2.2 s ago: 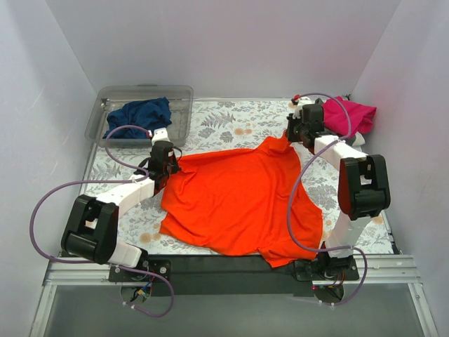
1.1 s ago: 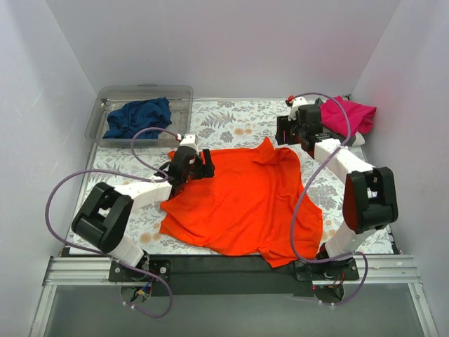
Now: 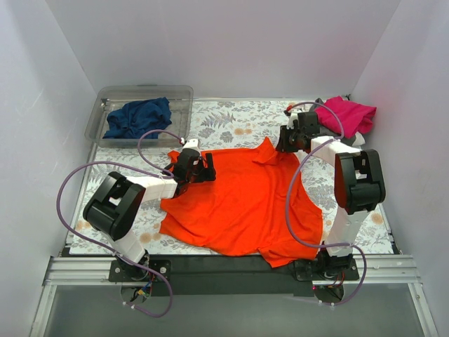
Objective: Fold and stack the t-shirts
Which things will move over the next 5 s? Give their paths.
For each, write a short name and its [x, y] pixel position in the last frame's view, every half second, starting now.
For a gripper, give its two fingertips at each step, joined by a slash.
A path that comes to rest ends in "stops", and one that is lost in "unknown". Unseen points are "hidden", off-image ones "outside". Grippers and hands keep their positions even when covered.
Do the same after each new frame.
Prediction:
orange t-shirt: [243, 201] [243, 201] [243, 197] [242, 194] [241, 191] [240, 190] [239, 190] [238, 194] [237, 199] stops
robot's left gripper: [196, 173]/[215, 172] [195, 172]/[213, 171] [194, 169]/[212, 167] [192, 169]/[210, 166] [187, 164]/[205, 161] [193, 155]/[211, 152] [189, 161]/[207, 157] [183, 172]/[201, 168] [184, 174]/[203, 170] [213, 171]/[232, 171] [215, 173]/[233, 173]
robot's right gripper: [277, 148]/[281, 148] [284, 138]/[285, 138] [299, 129]/[302, 129] [293, 128]/[300, 129] [286, 151]/[292, 151] [283, 148]/[289, 148] [283, 149]/[290, 149] [282, 168]/[289, 168] [280, 169]/[288, 168] [267, 140]/[274, 139] [255, 140]/[261, 138]

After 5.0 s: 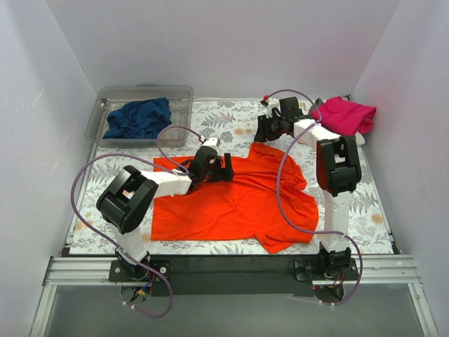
orange t-shirt: [237, 199] [237, 199] [237, 198] [238, 196] [238, 196] [237, 197] [237, 197] [237, 198] [237, 195] [233, 182] [230, 177]
robot's left gripper: [215, 173]/[233, 173] [215, 173]/[233, 173] [214, 173]/[232, 173] [211, 172]/[230, 173] [167, 156]/[188, 150] [146, 165]/[163, 157] [148, 164]/[161, 158] [152, 161]/[157, 159] [149, 151]/[152, 150] [150, 129]/[153, 128] [152, 123]/[155, 122]
robot's right gripper: [255, 140]/[260, 138] [254, 146]/[259, 144] [257, 145]/[259, 145] [267, 132]/[269, 131] [275, 137]/[276, 136] [275, 136]/[276, 135] [275, 138]/[276, 137] [275, 139]/[277, 138] [284, 133]/[285, 133] [288, 103]/[290, 102] [287, 103]/[289, 103]

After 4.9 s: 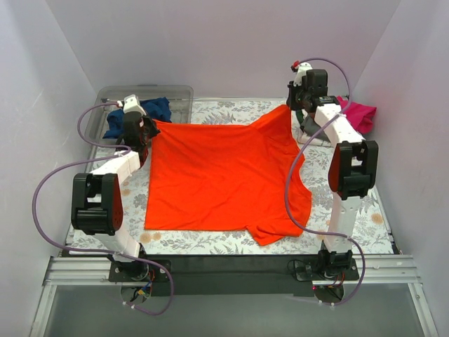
orange t-shirt: [230, 176] [229, 183] [228, 191] [229, 196] stops
robot's left gripper: [152, 123]/[155, 122] [153, 133]/[156, 132] [150, 142]/[152, 141] [149, 154]/[152, 153] [141, 169]/[158, 162] [146, 164]/[166, 156] [151, 164]/[171, 157] stops
robot's right gripper: [287, 102]/[289, 102] [291, 122]/[293, 121] [293, 150]/[294, 149] [299, 162]/[301, 161] [298, 171]/[302, 171] [288, 165]/[299, 164] [271, 171]/[279, 169] [267, 174]/[275, 173] [266, 176]/[271, 175] [267, 181]/[269, 180] [266, 191]/[268, 190]

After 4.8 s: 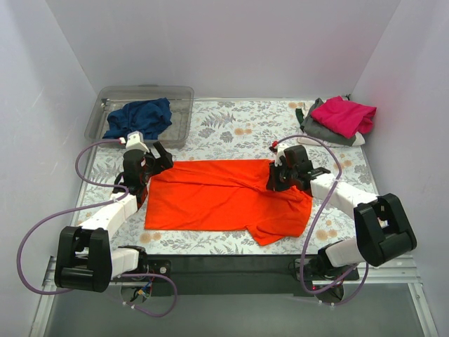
robot's left gripper: [151, 161]/[171, 154] [151, 162]/[171, 155] [152, 162]/[172, 155] [153, 163]/[173, 156] [153, 163]/[173, 156] [153, 165]/[173, 157] [157, 165]/[176, 159] [160, 167]/[172, 164] [163, 167]/[166, 166] [161, 169]/[164, 168] [161, 178]/[164, 177]
robot's right gripper: [266, 186]/[268, 186] [264, 196]/[266, 195] [262, 196]/[269, 194] [270, 191]/[279, 189] [275, 202]/[283, 201] [269, 202]/[278, 201] [259, 190]/[267, 188] [259, 192]/[267, 190] [258, 195]/[266, 193] [257, 194]/[265, 192] [257, 191]/[264, 189]

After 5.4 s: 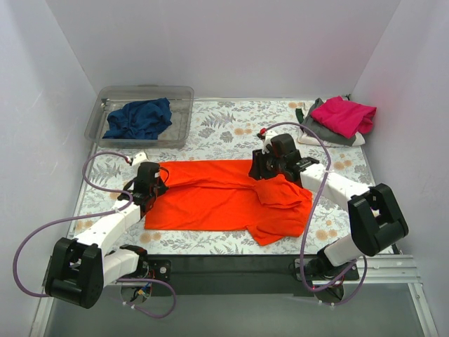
robot's left gripper: [159, 185]/[162, 184] [148, 195]/[161, 187] [155, 182]/[170, 174] [166, 181]/[182, 173] [166, 172]/[183, 164] [173, 162]/[190, 155] [170, 164]/[187, 157] [167, 164]/[183, 156] [167, 163]/[183, 155] [165, 156]/[182, 149] [166, 174]/[183, 166]
robot's right gripper: [249, 174]/[257, 172] [243, 177]/[250, 175] [240, 182]/[247, 180] [242, 188]/[249, 185] [274, 154]/[283, 153] [292, 146]/[300, 147] [291, 153]/[296, 153] [302, 154]/[303, 155] [298, 152]/[305, 154] [292, 149]/[302, 150] [283, 164]/[291, 165]

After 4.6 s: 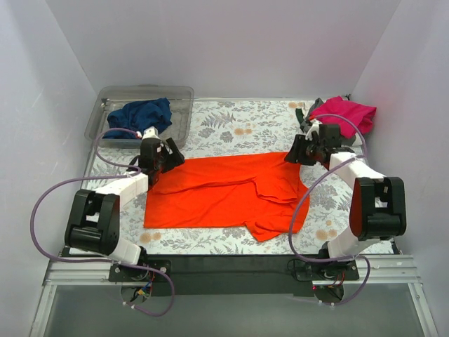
orange t-shirt: [229, 194] [230, 189] [230, 183] [230, 178] [230, 172] stops
robot's left gripper: [166, 164]/[182, 156] [167, 171]/[183, 163] [166, 161]/[182, 153] [164, 165]/[182, 157] [148, 198]/[164, 183] [152, 217]/[163, 203] [156, 214]/[159, 209] [156, 211]/[158, 209] [156, 192]/[159, 190] [158, 187]/[160, 185] [158, 183]/[161, 181]
robot's right gripper: [286, 158]/[294, 160] [283, 159]/[290, 160] [276, 144]/[284, 145] [272, 147]/[280, 148] [276, 149]/[285, 148] [280, 147]/[290, 147] [282, 147]/[291, 147] [282, 148]/[291, 148] [282, 152]/[292, 153] [292, 173]/[302, 173] [293, 189]/[303, 190]

